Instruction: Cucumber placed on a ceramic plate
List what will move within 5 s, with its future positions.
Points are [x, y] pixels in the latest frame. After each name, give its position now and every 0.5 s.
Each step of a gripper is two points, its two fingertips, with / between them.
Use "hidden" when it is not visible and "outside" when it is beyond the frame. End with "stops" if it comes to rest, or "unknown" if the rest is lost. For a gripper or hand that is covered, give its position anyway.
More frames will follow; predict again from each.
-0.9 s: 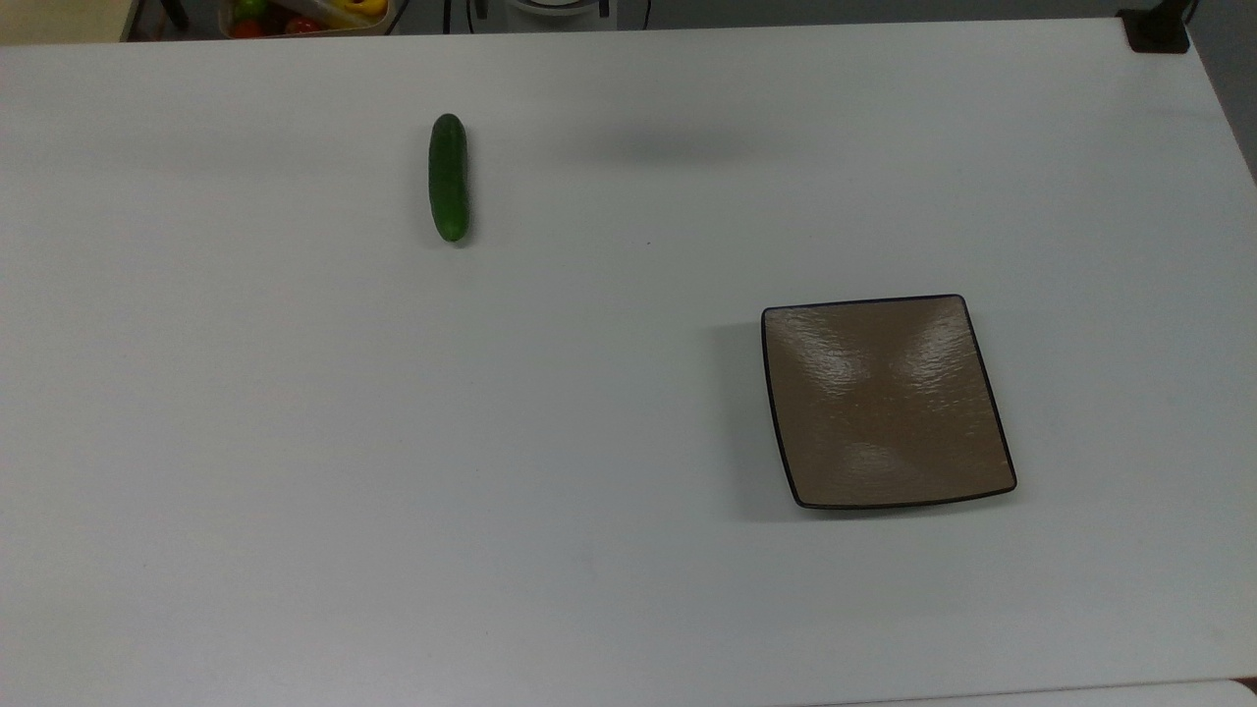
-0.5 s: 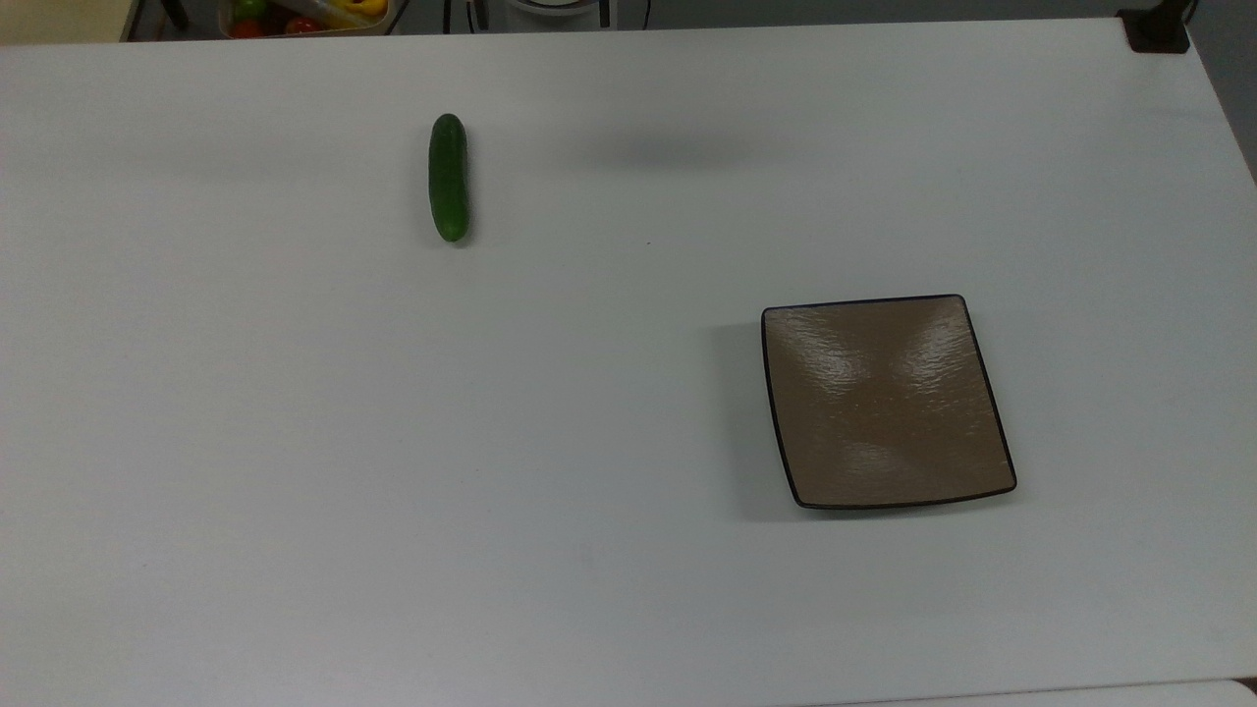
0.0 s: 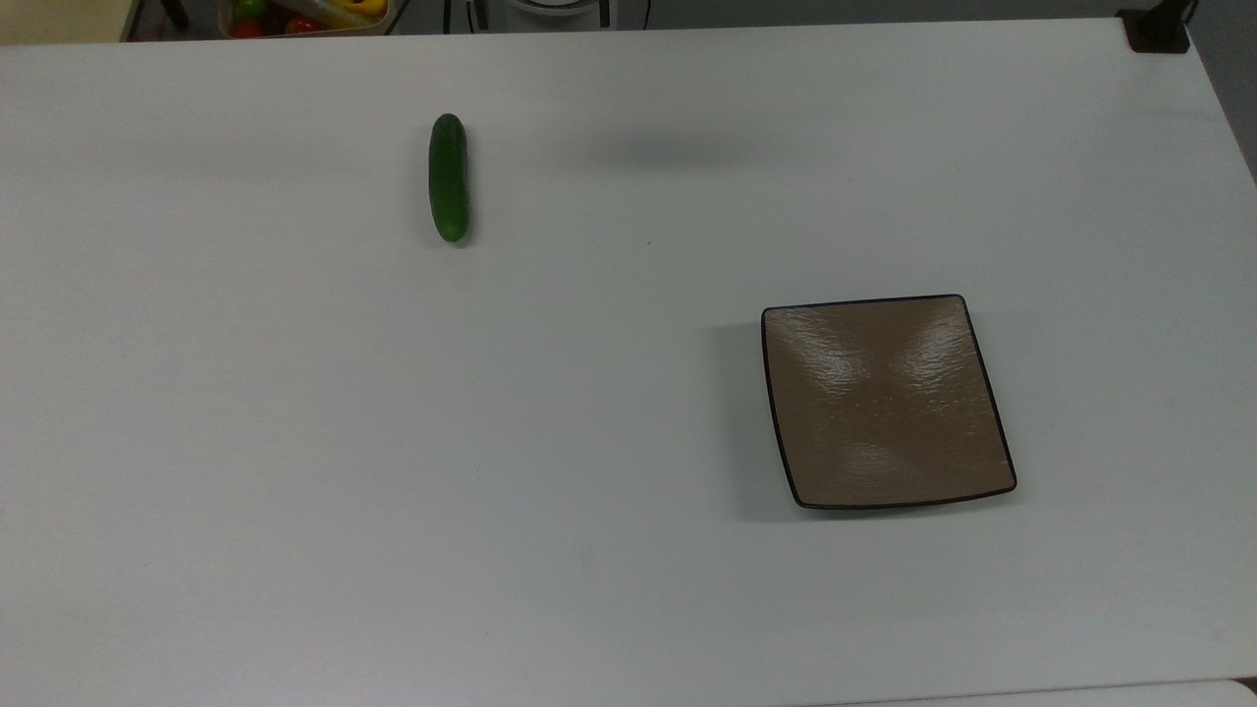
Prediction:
green cucumber: [448, 179] [448, 179] [448, 179] [448, 179] [448, 179] [448, 179] [448, 179] [448, 177] [446, 171] [429, 147] [447, 110]
robot gripper: [485, 29]/[605, 26] [472, 56]/[583, 44] [453, 74]/[555, 62] [432, 93]/[526, 85] [420, 130]/[510, 126] [411, 164]/[499, 162] [416, 183]/[496, 181] [425, 192]/[484, 190] [426, 185]/[475, 183] [409, 162]/[457, 159] [424, 129]/[478, 123]

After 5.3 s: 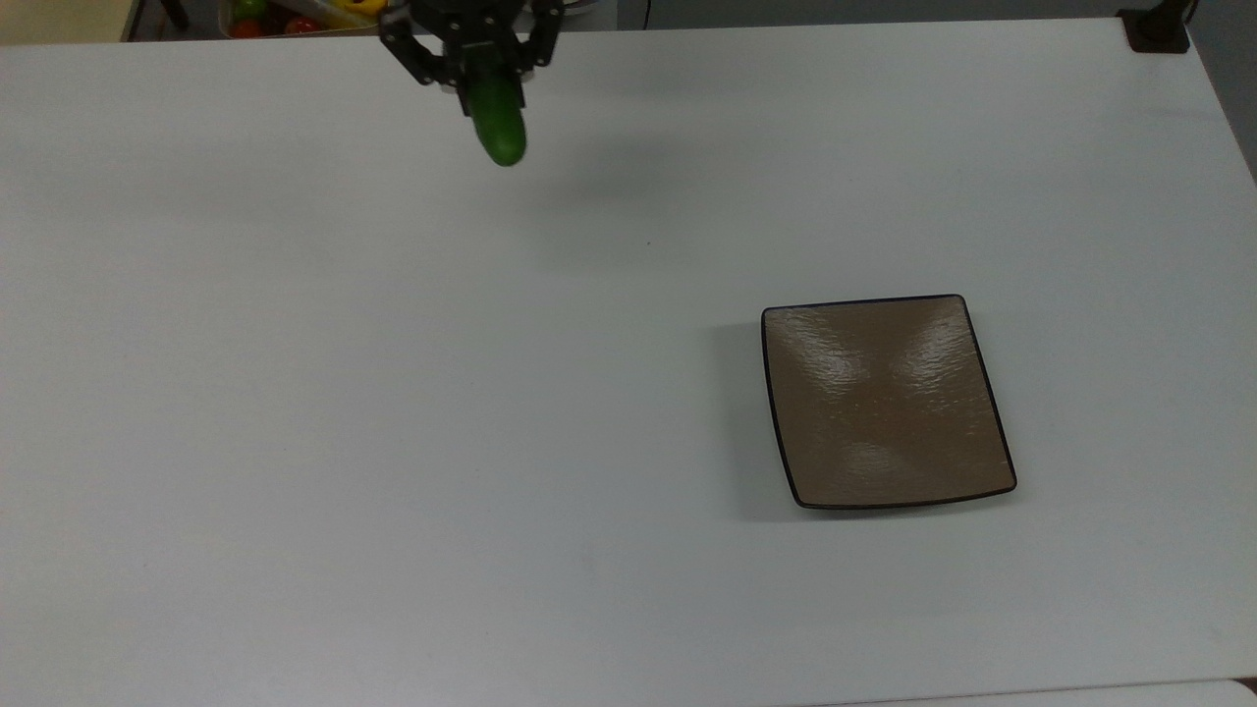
green cucumber: [491, 92] [617, 161] [769, 262] [852, 328] [873, 372] [877, 407] [880, 420] stops
robot gripper: [467, 114]/[522, 106] [593, 189]/[649, 177] [744, 294]/[800, 277] [829, 363]/[883, 342] [851, 405]/[903, 385] [843, 414]/[915, 393] [830, 387]/[931, 360] [723, 244]/[840, 222] outside outside [499, 24]/[621, 18]

